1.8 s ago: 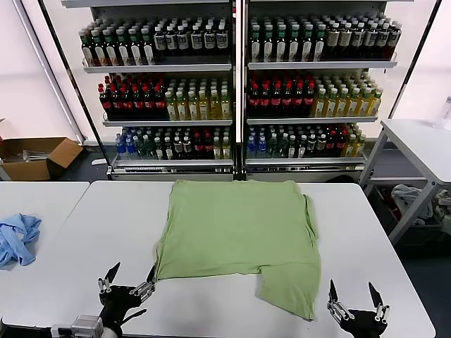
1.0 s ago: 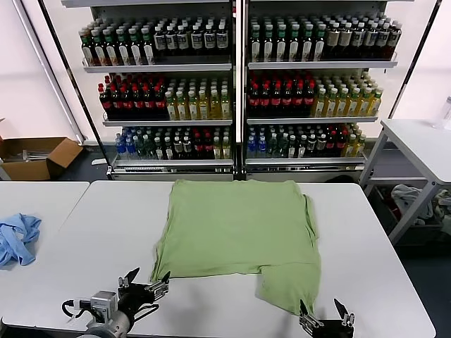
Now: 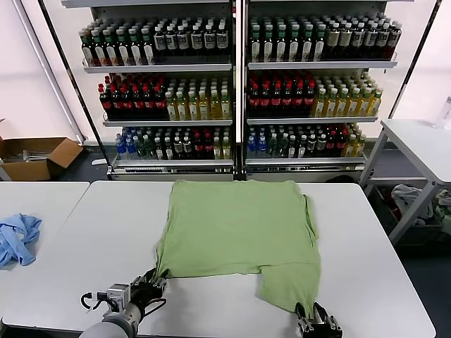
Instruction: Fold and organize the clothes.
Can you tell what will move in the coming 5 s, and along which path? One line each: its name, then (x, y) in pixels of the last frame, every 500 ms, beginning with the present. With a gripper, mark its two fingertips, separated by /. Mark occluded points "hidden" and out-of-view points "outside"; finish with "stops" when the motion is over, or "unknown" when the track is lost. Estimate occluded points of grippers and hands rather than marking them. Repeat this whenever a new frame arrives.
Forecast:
green polo shirt: (242, 235) (243, 236) (242, 227) (242, 217) (241, 210) stops
robot's left gripper: (158, 272)/(169, 272) (165, 272)/(166, 273) (162, 251)/(163, 251) (170, 218)/(171, 218) (170, 200)/(172, 200) (171, 200)/(172, 201) (164, 196)/(179, 198) (156, 202)/(181, 207) (159, 213)/(184, 216) (157, 220)/(178, 221) (160, 223)/(174, 223)
robot's right gripper: (311, 309)/(301, 310) (310, 299)/(308, 299) (321, 259)/(319, 260) (313, 220)/(311, 220) (307, 193)/(305, 194) (306, 196)/(303, 196) (321, 199)/(305, 203) (327, 215)/(300, 219) (335, 232)/(309, 233) (326, 234)/(304, 234) (311, 235)/(298, 236)

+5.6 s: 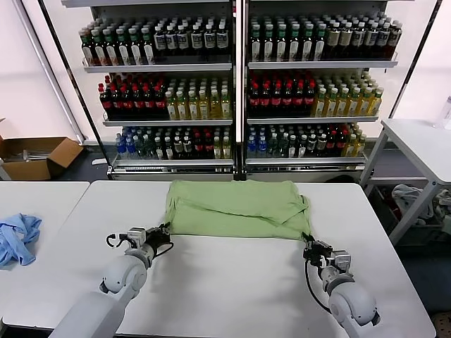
green polo shirt: (239, 209) (239, 211) (238, 234) (237, 257) (237, 273) (238, 277) stops
robot's left gripper: (169, 226)/(171, 226) (169, 228)/(171, 228) (157, 237)/(159, 238) (148, 278)/(150, 278) (132, 301)/(137, 301) (117, 288)/(144, 291) (137, 233)/(170, 238) (150, 216)/(178, 221) (149, 222)/(174, 226) (147, 225)/(171, 228) (147, 232)/(168, 234)
robot's right gripper: (304, 235)/(302, 235) (309, 237)/(308, 237) (315, 265)/(313, 265) (320, 304)/(318, 305) (332, 313)/(326, 316) (348, 290)/(321, 300) (336, 226)/(308, 235) (298, 193)/(276, 200) (285, 194)/(264, 201) (283, 202)/(263, 210) (282, 210)/(264, 217)

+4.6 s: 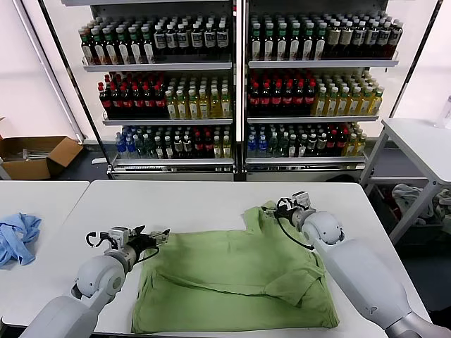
green polo shirt: (238, 277) (238, 277) (238, 277) (238, 273) (238, 273) (237, 283) (237, 291) stops
robot's left gripper: (145, 227)/(170, 229) (149, 233)/(168, 235) (160, 233)/(165, 234) (162, 225)/(163, 225) (158, 228)/(160, 228) (159, 245)/(160, 246) (160, 261)/(161, 262) (154, 275)/(156, 276) (144, 271)/(158, 276) (125, 250)/(157, 260) (123, 263)/(156, 265)
robot's right gripper: (283, 204)/(263, 212) (282, 212)/(265, 219) (277, 216)/(273, 217) (279, 201)/(277, 201) (283, 209)/(282, 210) (286, 242)/(284, 243) (295, 263)/(293, 264) (307, 268)/(305, 270) (332, 261)/(319, 263) (386, 249)/(349, 245) (383, 236)/(348, 235)

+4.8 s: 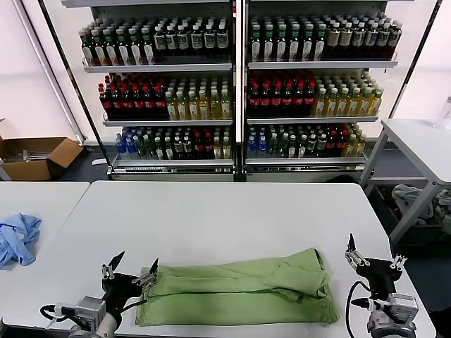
green polo shirt: (238, 293) (238, 293) (238, 293) (239, 293) (216, 288) (177, 280) (138, 271) (150, 272) (171, 274) (174, 275) (175, 275)
robot's left gripper: (125, 253)/(158, 259) (125, 276)/(157, 275) (134, 284)/(165, 281) (144, 284)/(165, 280) (161, 287)/(164, 287) (141, 264)/(143, 264) (60, 236)/(63, 236) (122, 233)/(124, 233) (182, 239)/(184, 239) (203, 250)/(213, 255) (192, 230)/(219, 245)
robot's right gripper: (385, 237)/(348, 235) (383, 242)/(348, 241) (384, 242)/(349, 242) (382, 240)/(348, 240) (380, 238)/(346, 238) (378, 235)/(344, 235) (378, 234)/(343, 233) (379, 236)/(344, 235) (375, 235)/(341, 235) stops

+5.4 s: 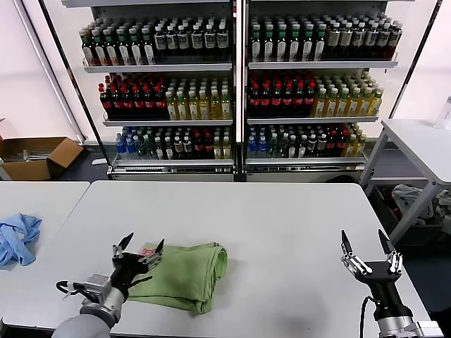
green polo shirt: (176, 275) (176, 275) (177, 275) (176, 275) (173, 274) (114, 248) (77, 239) (92, 245) (117, 247) (143, 249) (153, 250)
robot's left gripper: (134, 234)/(164, 240) (118, 259)/(146, 259) (130, 266)/(156, 264) (139, 264)/(158, 264) (142, 258)/(145, 258) (92, 229)/(94, 229) (58, 202)/(61, 202) (155, 239)/(157, 239) (186, 225)/(198, 230) (167, 189)/(199, 200) (147, 202)/(182, 212)
robot's right gripper: (376, 233)/(341, 233) (375, 235)/(340, 235) (374, 235)/(339, 235) (374, 233)/(339, 233) (371, 231)/(337, 232) (363, 225)/(330, 226) (367, 225)/(333, 226) (367, 227)/(333, 228) (362, 227)/(328, 228) (325, 227)/(295, 229) (243, 240)/(216, 245)

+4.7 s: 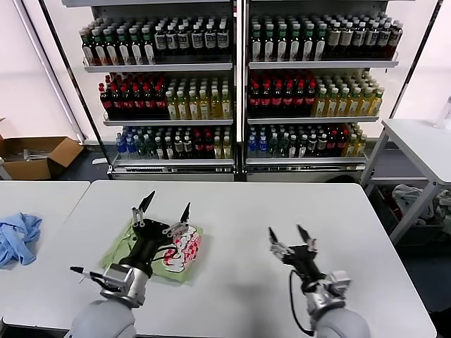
green polo shirt: (153, 250) (153, 250) (153, 250) (160, 249) (191, 243) (219, 239) (233, 237) stops
robot's left gripper: (154, 192)/(188, 202) (145, 207)/(180, 217) (145, 212)/(179, 223) (145, 213)/(180, 224) (142, 215)/(177, 225) (146, 218)/(180, 228) (147, 219)/(181, 228) (141, 224)/(174, 232) (132, 231)/(166, 237) (131, 234)/(164, 239) (125, 235)/(158, 239)
robot's right gripper: (290, 229)/(263, 231) (226, 245)/(200, 251) (207, 246)/(185, 251) (191, 250)/(184, 251) (209, 239)/(207, 239) (268, 225)/(262, 226) (318, 207)/(297, 213) (380, 234)/(344, 233) (398, 263)/(358, 259) (395, 268)/(354, 266) (392, 269)/(352, 268)

